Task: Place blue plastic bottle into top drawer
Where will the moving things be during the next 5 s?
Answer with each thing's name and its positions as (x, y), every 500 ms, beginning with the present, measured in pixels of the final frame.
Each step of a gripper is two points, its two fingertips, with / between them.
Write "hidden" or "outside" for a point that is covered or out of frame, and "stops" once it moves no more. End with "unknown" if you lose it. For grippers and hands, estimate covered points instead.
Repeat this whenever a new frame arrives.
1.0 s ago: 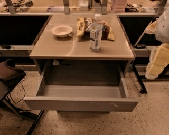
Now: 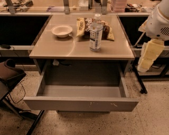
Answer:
robot gripper: (141, 70)/(139, 29) (137, 62)/(137, 26) (134, 51)/(134, 24) (120, 37)/(118, 21) (119, 27)/(118, 13) (116, 27)/(119, 8) (105, 34)/(112, 9) (98, 36)/(107, 11) (87, 41)/(95, 19) (87, 39)/(94, 20) (86, 35)/(91, 23)

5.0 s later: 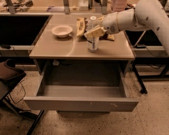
clear plastic water bottle: (93, 36) (95, 36) (96, 37) (99, 49) (100, 70) (98, 67) (96, 64) (94, 65) (89, 74) (85, 81) (85, 82)
robot gripper: (86, 35)/(91, 23) (88, 35)/(93, 23) (91, 35)/(95, 24) (94, 48)/(98, 35) (96, 70)/(96, 57) (93, 68)/(94, 55) (90, 65)/(93, 53) (86, 66)/(91, 54) (82, 74)/(86, 64) (79, 80)/(83, 71) (78, 81)/(83, 72)

